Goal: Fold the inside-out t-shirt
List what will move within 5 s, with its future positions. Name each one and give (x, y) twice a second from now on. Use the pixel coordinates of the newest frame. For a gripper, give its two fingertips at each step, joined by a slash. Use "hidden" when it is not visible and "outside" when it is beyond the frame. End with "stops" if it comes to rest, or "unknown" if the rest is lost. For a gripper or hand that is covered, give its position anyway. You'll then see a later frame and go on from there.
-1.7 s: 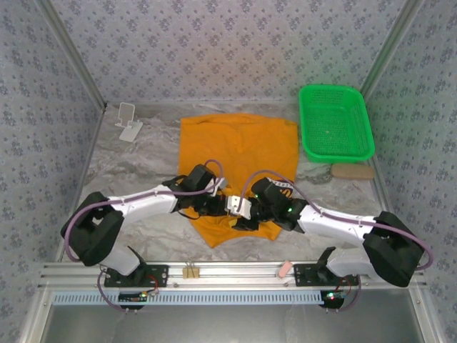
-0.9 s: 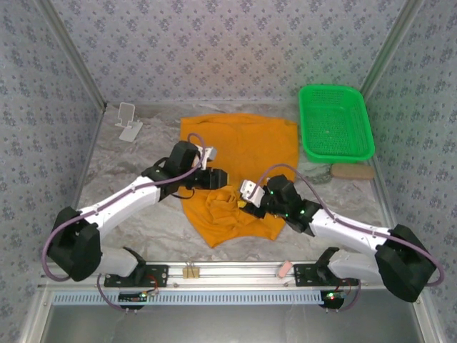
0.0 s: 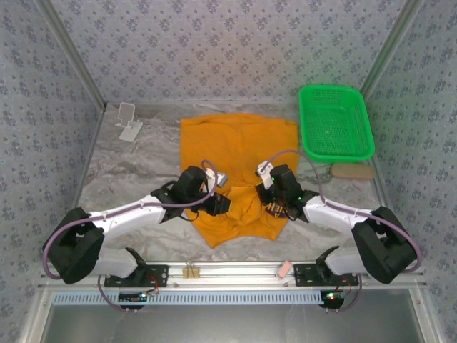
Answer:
robot's left gripper: (231, 205)/(232, 205) (236, 201)/(241, 205) (210, 189)/(220, 189) (228, 190)/(228, 190) (221, 184)/(221, 184) (228, 187)/(234, 188) (234, 200)/(240, 200) (239, 193)/(239, 193) (244, 195)/(244, 195) (246, 195)/(246, 195) (233, 200)/(235, 199)
robot's right gripper: (258, 186)/(259, 185) (242, 177)/(249, 170) (231, 197)/(230, 196) (241, 204)/(241, 204) (261, 228)/(256, 218) (246, 216)/(245, 203) (251, 224)/(251, 223) (260, 242)/(257, 238) (254, 201)/(257, 186) (255, 189)/(255, 187) (275, 182)/(277, 179)

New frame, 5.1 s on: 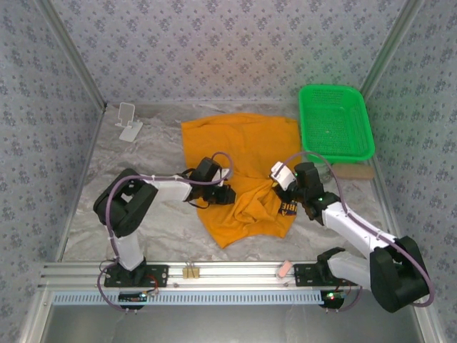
robot's left gripper: (234, 200)/(236, 200) (235, 188)/(241, 190) (231, 192)/(231, 192) (231, 190)/(236, 192) (262, 192)/(266, 194) (259, 203)/(259, 203) (262, 201)/(262, 201) (263, 197)/(263, 197) (258, 200)/(262, 202) (267, 194)/(268, 194) (268, 190)/(268, 190)
robot's right gripper: (275, 184)/(279, 179) (276, 186)/(279, 183) (293, 172)/(296, 171) (286, 167)/(295, 170) (271, 180)/(278, 187) (269, 180)/(274, 186) (266, 182)/(270, 186) (267, 190)/(268, 191) (272, 181)/(273, 182) (273, 192)/(278, 195) (269, 189)/(272, 191)

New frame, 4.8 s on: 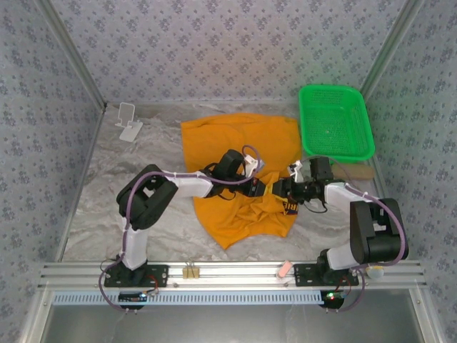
orange t-shirt: (244, 173) (244, 173) (244, 173) (244, 173) (244, 173) (244, 173) (244, 173) (244, 173) (239, 165) (233, 156) (229, 147)
robot's left gripper: (267, 191)/(267, 191) (266, 190)/(267, 191) (264, 193)/(264, 193) (266, 190)/(267, 191) (260, 188)/(265, 190) (232, 182)/(239, 184) (236, 190)/(251, 203) (280, 215)/(286, 237) (274, 214)/(274, 214) (259, 178)/(259, 178) (266, 171)/(266, 171)
robot's right gripper: (269, 191)/(274, 195) (272, 189)/(272, 189) (273, 194)/(279, 197) (273, 199)/(273, 199) (274, 197)/(282, 199) (271, 189)/(276, 191) (292, 181)/(304, 186) (313, 181)/(324, 190) (306, 186)/(317, 194) (254, 220)/(268, 220) (222, 217)/(235, 215)

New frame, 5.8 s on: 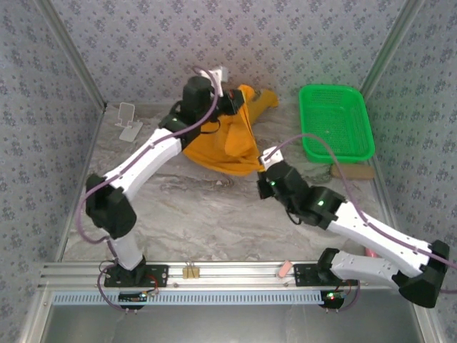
orange t-shirt: (229, 133) (231, 139) (212, 121) (210, 133) (207, 144) (207, 152) (214, 159) (221, 170) stops
robot's left gripper: (243, 95)/(243, 95) (197, 85)/(197, 85) (170, 44)/(170, 44) (161, 83)/(162, 82) (157, 201)/(164, 193) (175, 183)/(191, 177) (203, 190)/(210, 189) (199, 202)/(211, 200) (210, 187)/(212, 187) (191, 190)/(196, 189) (206, 173)/(218, 175)
robot's right gripper: (262, 171)/(262, 171) (287, 104)/(287, 104) (259, 23)/(260, 23) (261, 83)/(261, 83) (260, 221)/(262, 202) (230, 177)/(240, 165) (237, 187)/(238, 187) (240, 192)/(247, 188) (230, 181)/(230, 181) (249, 183)/(252, 182) (233, 174)/(239, 170)

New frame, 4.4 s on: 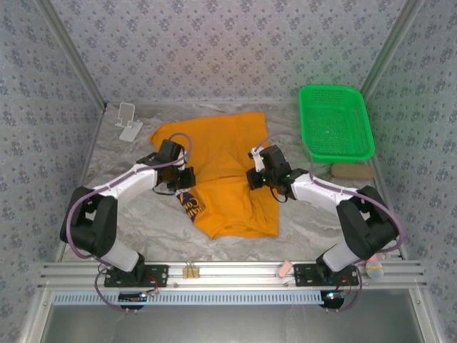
orange t-shirt: (221, 171) (221, 171) (221, 172) (224, 174) (223, 176) (223, 182) (223, 186) stops
robot's left gripper: (193, 183)/(194, 183) (200, 179)/(212, 180) (217, 179)/(218, 179) (221, 166)/(221, 166) (216, 173)/(218, 173) (215, 181)/(221, 180) (219, 191)/(224, 192) (220, 183)/(220, 183) (225, 179)/(225, 179) (222, 176)/(222, 176) (210, 178)/(210, 178)
robot's right gripper: (248, 175)/(249, 175) (237, 176)/(242, 172) (231, 182)/(238, 178) (221, 183)/(227, 176) (225, 201)/(225, 201) (226, 214)/(226, 204) (231, 203)/(233, 194) (228, 214)/(228, 211) (224, 194)/(229, 186) (220, 187)/(220, 187) (226, 178)/(226, 178)

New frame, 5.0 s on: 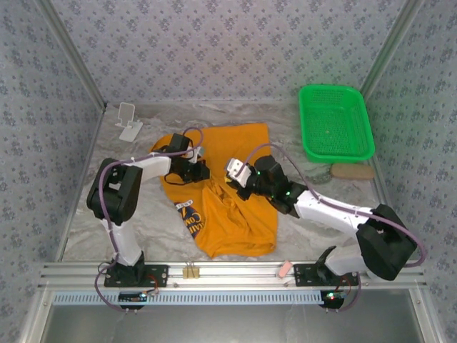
robot's left gripper: (210, 178)/(210, 178) (206, 179)/(211, 178) (204, 189)/(209, 188) (203, 192)/(208, 191) (198, 189)/(202, 188) (206, 193)/(213, 193) (211, 194)/(223, 194) (213, 191)/(225, 193) (216, 188)/(224, 189) (219, 182)/(219, 182) (223, 180)/(223, 180)
robot's right gripper: (226, 178)/(226, 178) (217, 194)/(223, 190) (217, 190)/(220, 188) (217, 175)/(217, 175) (218, 184)/(221, 183) (218, 180)/(223, 182) (241, 171)/(249, 170) (247, 169)/(256, 167) (249, 170)/(257, 168) (244, 188)/(250, 183) (225, 196)/(228, 187)

